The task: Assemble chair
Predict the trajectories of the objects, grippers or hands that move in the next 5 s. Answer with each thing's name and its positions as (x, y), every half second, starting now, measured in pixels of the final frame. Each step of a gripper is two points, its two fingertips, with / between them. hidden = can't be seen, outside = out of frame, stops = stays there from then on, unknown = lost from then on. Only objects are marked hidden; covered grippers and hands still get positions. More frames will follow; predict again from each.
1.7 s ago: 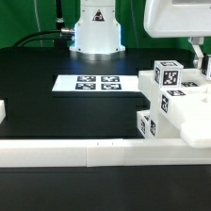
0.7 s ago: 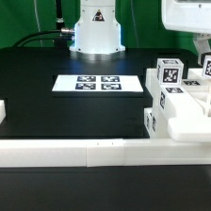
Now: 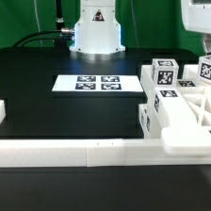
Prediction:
white chair assembly: (186, 105) (187, 112) (187, 118) (188, 123) (189, 126) (191, 129) (191, 131) (190, 130) (187, 121) (184, 106) (183, 101)
white tagged cube nut: (209, 68) hidden hidden hidden hidden hidden hidden hidden (209, 84) (209, 69) (207, 67)
gripper: outside (203, 65)/outside (195, 65)/outside (195, 63)/outside (189, 54)/outside (175, 50)/outside (171, 54)/outside (166, 62)/outside (163, 64)/(209, 62) (158, 66)/(200, 66) (157, 66)/(198, 66)

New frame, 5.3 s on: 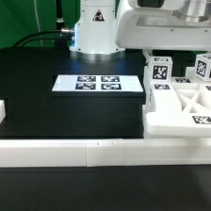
white chair assembly: (183, 101) (184, 99) (184, 99) (184, 99) (184, 99) (184, 99) (184, 99) (184, 99) (183, 99) (181, 98) (180, 98)
white tagged cube nut: (207, 67) (208, 65) (208, 65) (208, 65) (208, 65) (208, 65) (208, 65) (208, 65) (206, 64) (204, 64) (201, 63)
gripper: (156, 67)/(197, 67) (155, 58)/(195, 60) (166, 28)/(209, 29) (182, 31)/outside (209, 49)/outside (203, 55)/outside (196, 57)/outside (189, 64)/outside (199, 65)/outside (197, 63)/outside (194, 62)/outside

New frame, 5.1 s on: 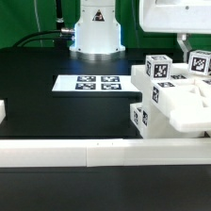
gripper: (195, 62)/outside (196, 61)/(209, 64) (199, 61)/outside (191, 61)/outside (184, 62)/outside (184, 62)/outside (195, 62)/outside (191, 61)/(209, 60) (191, 62)/(208, 61) (193, 61)/(205, 62) (195, 62)/(205, 63)

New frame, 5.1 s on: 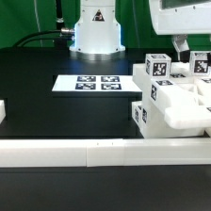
white chair assembly: (179, 96) (179, 96) (179, 96) (179, 96) (178, 96) (177, 96) (180, 95) (183, 95) stops
white tagged cube nut: (200, 63) (200, 63) (200, 63) (200, 63) (201, 63) (198, 63) (201, 63) (204, 63) stops
gripper: (192, 62)/(208, 63) (182, 63)/outside (182, 61)/outside (185, 63)/outside (191, 63)/(209, 62) (190, 63)/(209, 62) (196, 62)/(209, 62) (201, 62)/outside (190, 62)/outside (189, 61)/outside (191, 61)/outside

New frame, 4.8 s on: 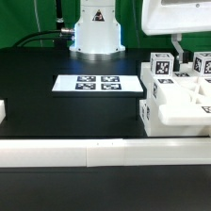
gripper: (189, 62)/outside (191, 63)/outside (201, 63)/outside (202, 62)/outside (197, 61)/outside (195, 62)/outside (201, 61)/outside (191, 60)/outside (185, 61)/outside (185, 65)/outside (195, 64)/outside

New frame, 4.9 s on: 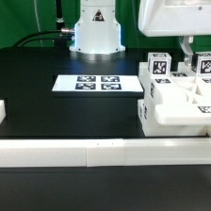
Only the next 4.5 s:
white chair assembly: (180, 94) (181, 94) (183, 94) (184, 93) (185, 91) (181, 95) (178, 96) (178, 97) (183, 103) (188, 104)
white tagged cube nut: (203, 64) (205, 63) (206, 64) (207, 64) (208, 63) (203, 64) (200, 64) (201, 64) (208, 68) (209, 68)
gripper: (195, 64)/outside (196, 64)/outside (197, 64)/outside (200, 64)/outside (207, 63)/outside (201, 62)/outside (194, 65)/outside (193, 64)/outside (194, 57)/outside (194, 57)/outside

